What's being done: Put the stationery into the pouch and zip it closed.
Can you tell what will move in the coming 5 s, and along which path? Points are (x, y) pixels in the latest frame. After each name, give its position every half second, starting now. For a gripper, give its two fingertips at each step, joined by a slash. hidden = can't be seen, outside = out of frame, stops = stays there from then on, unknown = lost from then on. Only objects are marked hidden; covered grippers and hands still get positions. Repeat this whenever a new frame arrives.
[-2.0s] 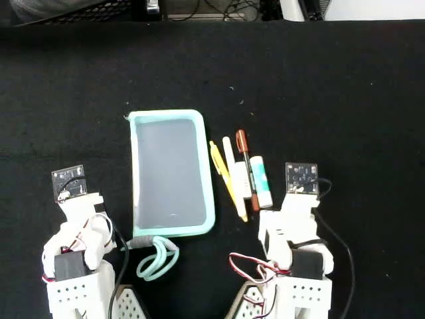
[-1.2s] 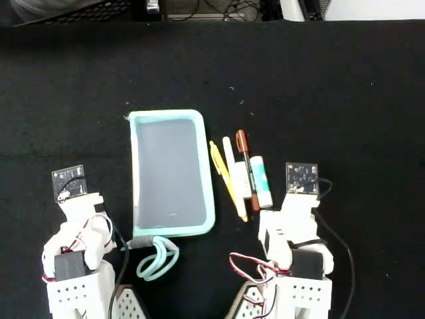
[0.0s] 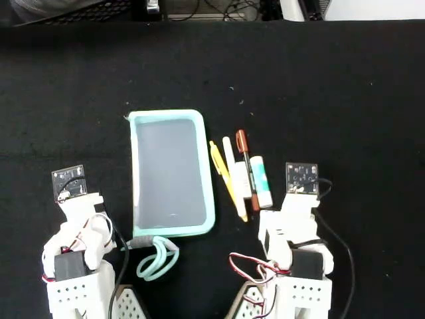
mint mesh zipper pouch: (171, 173) (171, 173) (171, 173) (171, 173) (171, 173) (171, 173) (171, 173) (171, 173) (171, 173) (171, 172) (171, 159)
left gripper: (90, 197)/(97, 195) (90, 197)/(97, 195) (81, 198)/(88, 196) (57, 205)/(63, 200) (52, 206)/(58, 201) stops
right gripper: (283, 205)/(290, 205) (282, 205)/(290, 205) (239, 209)/(251, 204) (210, 219)/(233, 203) (203, 206)/(228, 189) (180, 222)/(202, 200) (159, 245)/(177, 220) (155, 251)/(168, 233) (160, 247)/(165, 240) (181, 235)/(187, 229) (202, 206)/(208, 202)

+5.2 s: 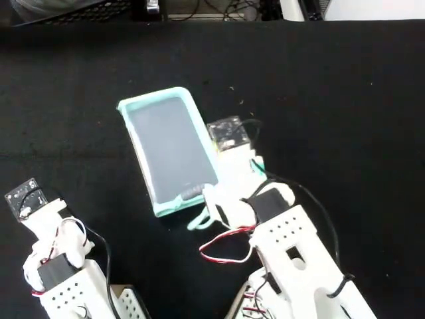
left gripper: (52, 206)/(58, 201) (77, 191)/(84, 189) (94, 182)/(102, 182) (99, 182)/(107, 182) (99, 182)/(107, 182) (99, 182)/(107, 182) (99, 182)/(107, 182) (99, 182)/(107, 182) (103, 184)/(110, 185) (116, 186)/(126, 188) (133, 186)/(147, 191)
right gripper: (210, 190)/(216, 186) (195, 197)/(201, 192) (185, 207)/(190, 201) (185, 218)/(190, 212) (191, 224)/(195, 218) (194, 232)/(197, 226) (196, 232)/(199, 225) (200, 222)/(204, 215) (197, 211)/(201, 205) (194, 204)/(198, 198) (195, 196)/(200, 191)

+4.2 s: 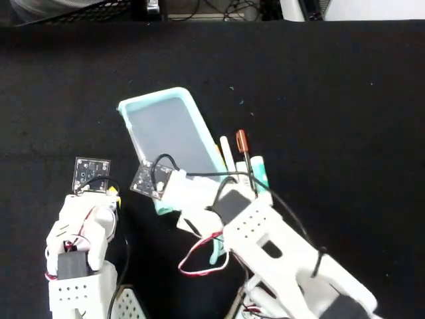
mint mesh zipper pouch: (173, 150) (175, 147) (177, 144) (177, 142) (174, 139) (170, 138) (159, 138) (155, 144) (152, 152) (149, 164) (154, 170)
left gripper: (106, 185)/(113, 187) (122, 186)/(134, 189) (139, 186)/(155, 192) (150, 187)/(163, 192) (156, 188)/(162, 190) (135, 178)/(140, 179) (99, 154)/(104, 156) (94, 152)/(100, 153) (94, 148)/(99, 149) (100, 140)/(105, 142) (112, 148)/(117, 150)
right gripper: (193, 208)/(197, 202) (195, 201)/(199, 195) (196, 193)/(201, 188) (197, 190)/(201, 185) (197, 190)/(201, 185) (196, 188)/(200, 182) (193, 176)/(198, 171) (198, 175)/(203, 170) (204, 178)/(208, 173) (210, 186)/(215, 181) (212, 188)/(217, 182)

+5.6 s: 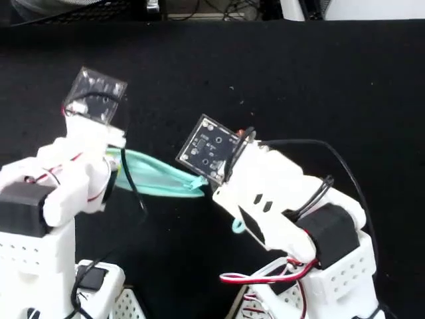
mint mesh zipper pouch: (153, 173) (157, 189) (164, 173) (160, 158) (158, 156) stops
green and white glue stick: hidden hidden hidden (261, 181) hidden hidden hidden (269, 176) (285, 169) (292, 166) (292, 166)
left gripper: (106, 153)/(111, 156) (114, 185)/(119, 188) (116, 175)/(121, 178) (111, 168)/(116, 170) stops
right gripper: (211, 185)/(216, 180) (205, 191)/(212, 182) (210, 208)/(225, 180) (209, 212)/(232, 171) (218, 197)/(243, 168) (228, 181)/(254, 165) (233, 182)/(256, 169) (236, 181)/(258, 169) (240, 178)/(261, 168) (232, 182)/(253, 170) (229, 190)/(248, 176)

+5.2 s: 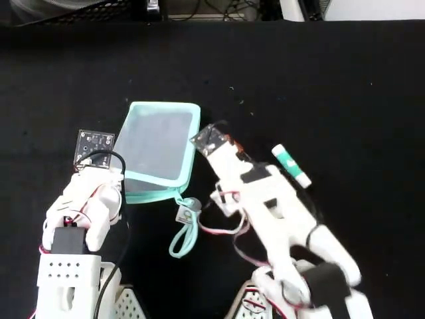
yellow pen: hidden hidden (243, 199) hidden (254, 205) (249, 218) (244, 231) (247, 232) (250, 232) (246, 226) (224, 187)
right gripper: (230, 193)/(249, 179) (233, 200)/(252, 186) (235, 207)/(255, 193) (232, 200)/(248, 187) (230, 196)/(243, 184) (229, 206)/(242, 195) (226, 214)/(238, 204) (223, 215)/(233, 206) (223, 214)/(231, 206) (223, 203)/(231, 196) (206, 173)/(217, 163)

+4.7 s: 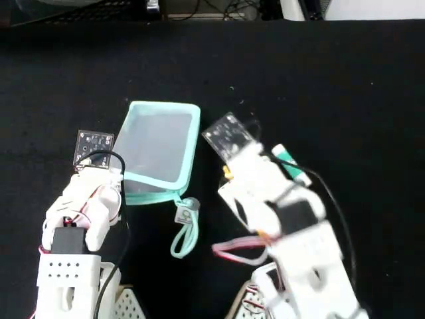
mint mesh zipper pouch: (157, 153) (155, 153) (145, 150) (145, 147) (144, 143) (144, 140) stops
yellow pen: (247, 207) (209, 174) (227, 165) (197, 155) (168, 144) (138, 134) (143, 138) (153, 146) stops
left gripper: (110, 170)/(115, 171) (108, 166)/(113, 167) (95, 140)/(100, 142) (97, 134)/(103, 135) (100, 127)/(105, 128) (102, 121)/(108, 122) stops
right gripper: (224, 179)/(234, 172) (194, 169)/(206, 156) (222, 169)/(238, 154) (187, 158)/(203, 141) (153, 147)/(167, 129) (119, 136)/(131, 116) (123, 138)/(134, 120) (132, 155)/(147, 126) (172, 173)/(189, 147) (216, 180)/(238, 163) (228, 175)/(248, 163)

